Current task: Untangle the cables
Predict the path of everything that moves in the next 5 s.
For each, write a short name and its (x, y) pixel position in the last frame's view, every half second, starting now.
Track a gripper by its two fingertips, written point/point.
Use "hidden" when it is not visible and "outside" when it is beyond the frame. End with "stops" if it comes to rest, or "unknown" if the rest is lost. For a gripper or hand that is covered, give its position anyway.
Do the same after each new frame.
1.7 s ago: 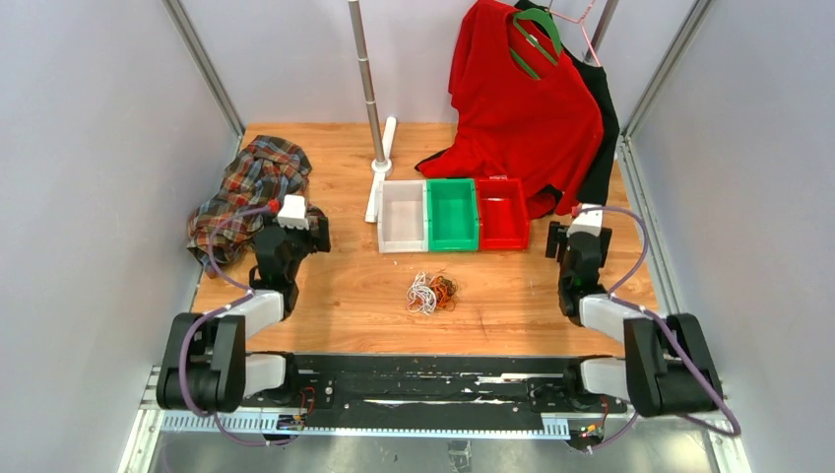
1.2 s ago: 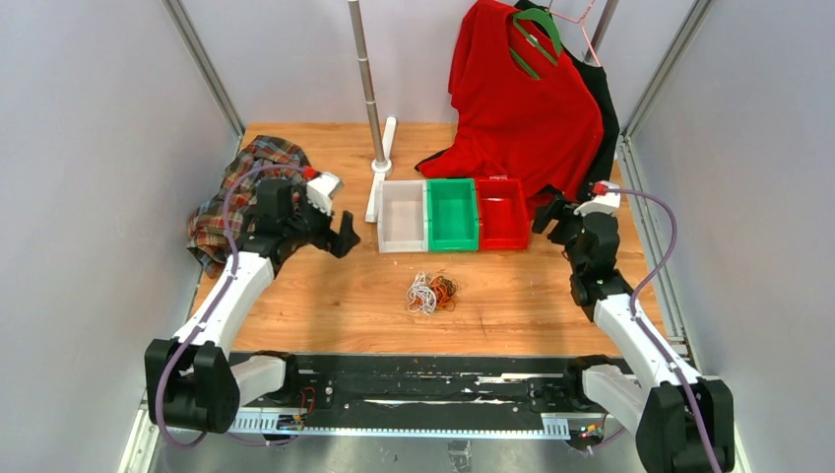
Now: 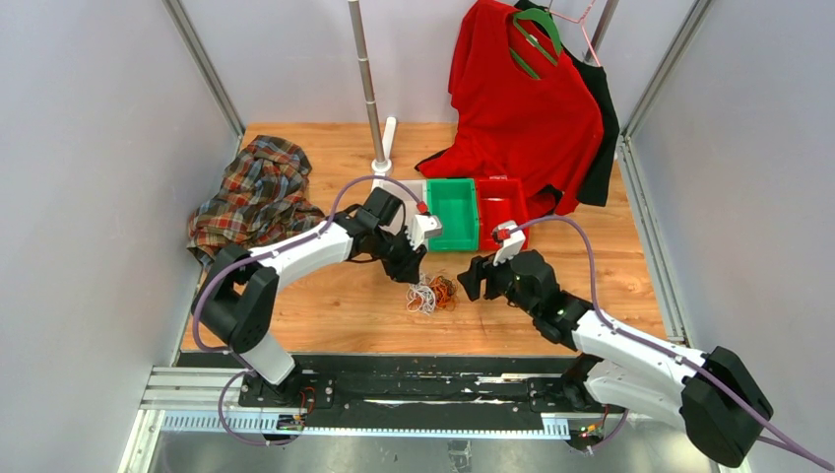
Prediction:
white cable: (421, 294) (415, 294) (409, 294) (406, 295) (411, 292) (409, 285) (405, 278) (406, 295) (408, 308) (407, 317) (411, 328)
orange and black cable tangle: (440, 293) (432, 295) (424, 297) (418, 296) (422, 291) (426, 292) (429, 294) (436, 302) stops
single orange cable: (441, 294) (432, 297) (424, 300) (417, 302) hidden hidden hidden hidden hidden (438, 304) (436, 306)
robot's left gripper: (417, 276)/(419, 282) (411, 275)/(411, 275) (407, 277)/(407, 277) (407, 269)/(407, 269) (397, 232)/(397, 232) (363, 175)/(363, 175) (337, 150)/(337, 150) (347, 251)/(349, 253) (351, 262)/(364, 288) (382, 263)/(391, 292) (400, 290)/(406, 314)
robot's right gripper: (459, 275)/(482, 266) (439, 285)/(463, 268) (404, 279)/(427, 259) (396, 275)/(416, 259) (403, 277)/(421, 266) (406, 285)/(425, 273) (409, 281)/(427, 271) (421, 290)/(434, 282) (433, 307)/(449, 294) (435, 319)/(438, 317) (436, 314)/(444, 308)

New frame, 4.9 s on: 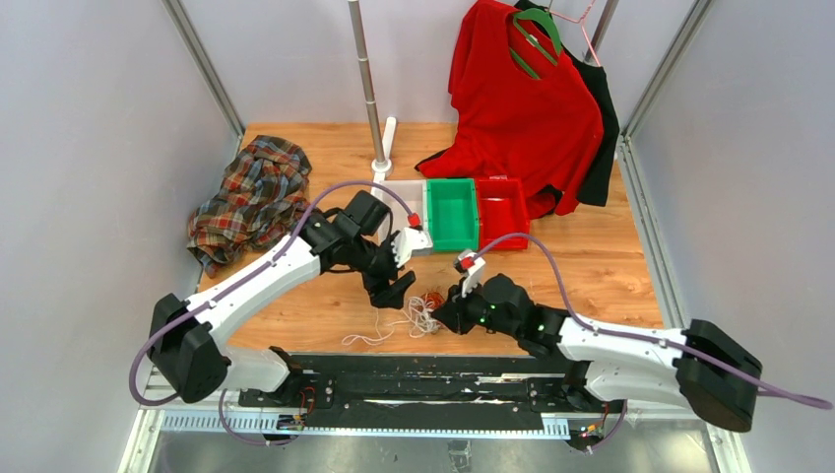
white cable: (403, 323) (415, 330) (412, 331) (408, 327) (407, 319) (405, 330) (404, 315) (404, 299) (403, 301) (400, 313) (387, 324)
orange and black cable tangle: (434, 304) (438, 310) (434, 312) (423, 310) (409, 307) (394, 314) (405, 298) (418, 280) (414, 290) (408, 302) (411, 302)
single orange cable: (434, 304) (438, 310) (434, 312) (423, 310) (409, 307) (394, 314) (417, 295) (443, 275) (460, 267) (468, 259) (437, 259)
robot's left gripper: (397, 281)/(403, 307) (412, 300)/(417, 323) (420, 307)/(425, 325) (420, 305)/(421, 305) (412, 302)/(412, 302) (410, 304)/(410, 304) (394, 289)/(394, 289) (351, 283)/(351, 283) (307, 308)/(307, 308) (322, 279)/(325, 314) (386, 251)/(394, 285)
robot's right gripper: (432, 312)/(435, 310) (439, 317)/(444, 314) (432, 314)/(433, 313) (429, 309)/(435, 305) (434, 311)/(448, 304) (415, 300)/(422, 297) (429, 293)/(429, 293) (490, 265)/(490, 265) (542, 240)/(542, 240) (503, 228)/(503, 228) (453, 234)/(453, 234)

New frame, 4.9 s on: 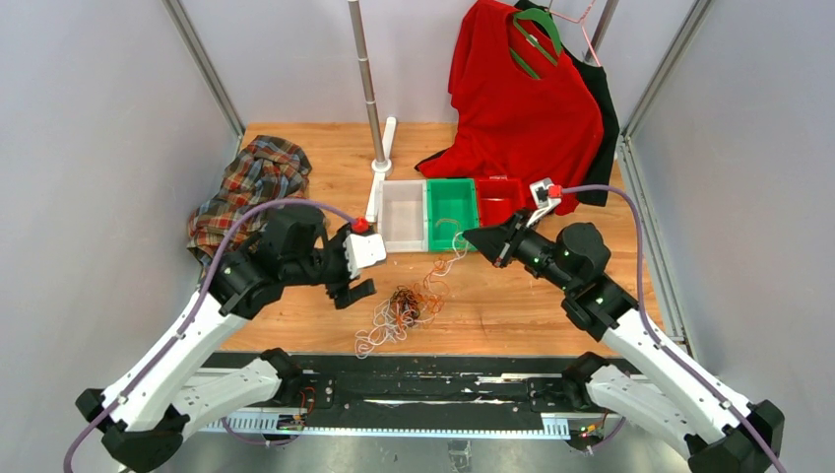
single orange cable: (442, 257) (424, 261) (427, 263) (421, 265) (414, 263) (407, 251) (401, 252) (384, 232) (283, 85) (328, 139) (386, 212)
robot's left gripper: (368, 255)/(377, 291) (410, 258)/(415, 288) (421, 261)/(421, 262) (406, 263)/(406, 263) (397, 263)/(397, 263) (392, 247)/(392, 247) (386, 251)/(386, 251) (365, 189)/(365, 189) (287, 80)/(287, 80) (285, 99)/(285, 99) (382, 216)/(382, 216)
robot's right gripper: (464, 233)/(465, 232) (439, 236)/(440, 236) (440, 239)/(440, 239) (452, 244)/(461, 241) (434, 263)/(454, 251) (404, 270)/(423, 256) (376, 265)/(394, 251) (393, 285)/(405, 277) (412, 299)/(423, 294) (410, 276)/(432, 261) (384, 247)/(403, 219)

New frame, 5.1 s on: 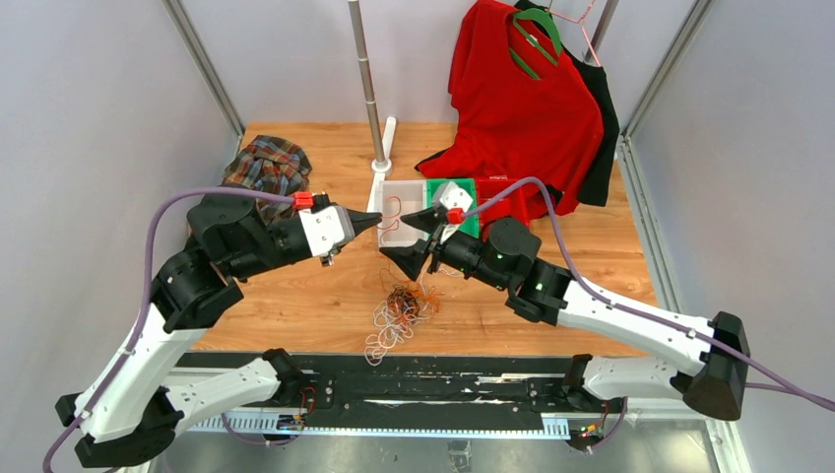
single orange cable: (393, 220) (389, 221) (397, 226) (462, 205) (497, 194) (489, 185) (488, 187) (491, 200) (475, 206) (432, 202) (422, 208)
robot's left gripper: (383, 218)/(383, 218) (379, 219)/(379, 219) (373, 227)/(373, 229) (369, 241)/(377, 284) (362, 248)/(371, 293) (357, 247)/(370, 290) stops
robot's right gripper: (380, 249)/(398, 220) (366, 246)/(373, 234) (403, 219)/(404, 218) (478, 171)/(479, 171) (512, 173)/(513, 173) (502, 167)/(503, 167) (489, 152)/(490, 152) (499, 172)/(500, 172) (487, 144)/(488, 144) (421, 166)/(422, 165) (420, 173)/(421, 173)

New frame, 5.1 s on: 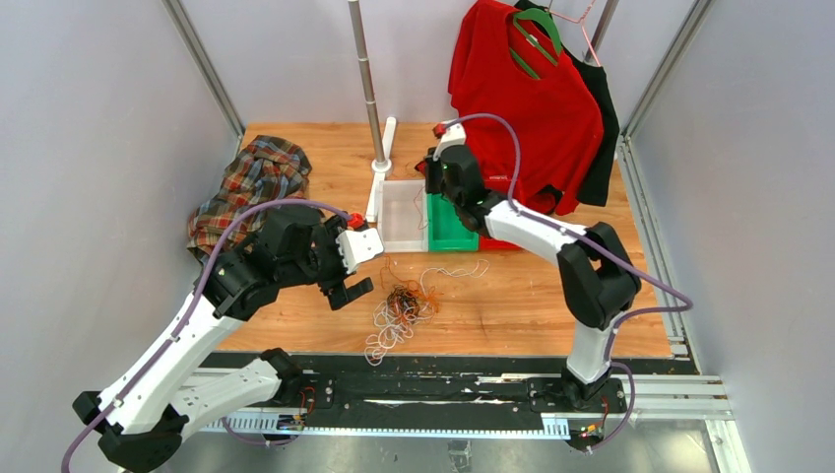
single orange cable: (421, 209) (444, 202) (446, 196) (455, 198) (452, 200) (452, 211) (453, 220) stops
robot's left gripper: (353, 245)/(368, 287) (353, 245)/(369, 287) (353, 245)/(368, 287) (354, 245)/(368, 287) (353, 245)/(368, 287) (355, 245)/(369, 288) (364, 255)/(376, 295) (387, 272)/(391, 302) (400, 269)/(400, 282) (401, 285)/(401, 293) (400, 289)/(399, 297)
robot's right gripper: (425, 169)/(426, 169) (446, 176)/(447, 176) (466, 200)/(467, 200) (478, 196)/(478, 196) (464, 200)/(465, 200) (442, 207)/(465, 200) (436, 207)/(458, 201) (451, 273)/(467, 268) (452, 271)/(465, 268) (455, 265)/(464, 263) (458, 263)/(466, 261)

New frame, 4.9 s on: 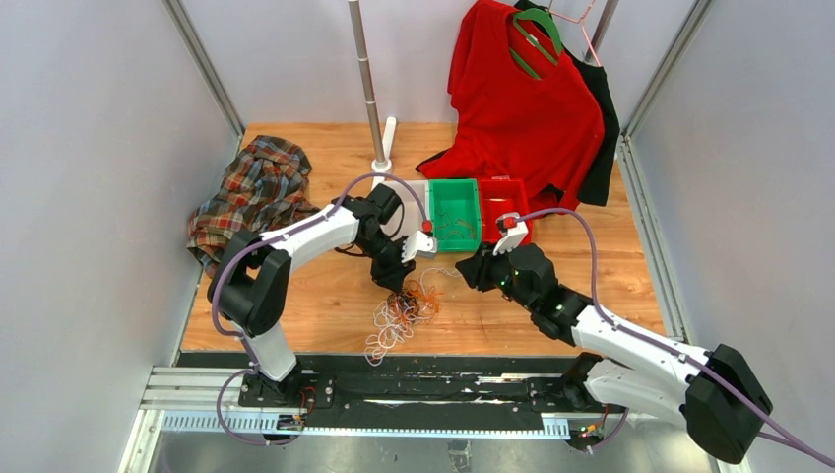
white cable: (394, 324) (391, 320) (390, 307) (395, 303) (406, 301) (408, 301) (406, 308) (401, 318) (398, 317) (396, 312) (390, 302)
orange and black cable tangle: (410, 302) (407, 297) (400, 277) (393, 275) (412, 280) (418, 284) (416, 289) (411, 295) (407, 294) (404, 289) (401, 278)
robot's left gripper: (402, 285)/(401, 293) (398, 282)/(398, 282) (392, 255)/(392, 255) (391, 254)/(391, 254) (389, 232)/(389, 232) (361, 164)/(361, 164) (370, 266)/(372, 298) (393, 269)/(391, 300) (390, 270)/(389, 286) (389, 273)/(389, 273) (386, 261)/(386, 261)
robot's right gripper: (457, 263)/(464, 262) (461, 261)/(465, 260) (416, 270)/(433, 259) (391, 257)/(408, 245) (396, 262)/(414, 253) (418, 288)/(434, 280) (416, 279)/(425, 274) (402, 277)/(407, 274) (398, 277)/(403, 274) (399, 276)/(404, 273) (408, 269)/(430, 255)

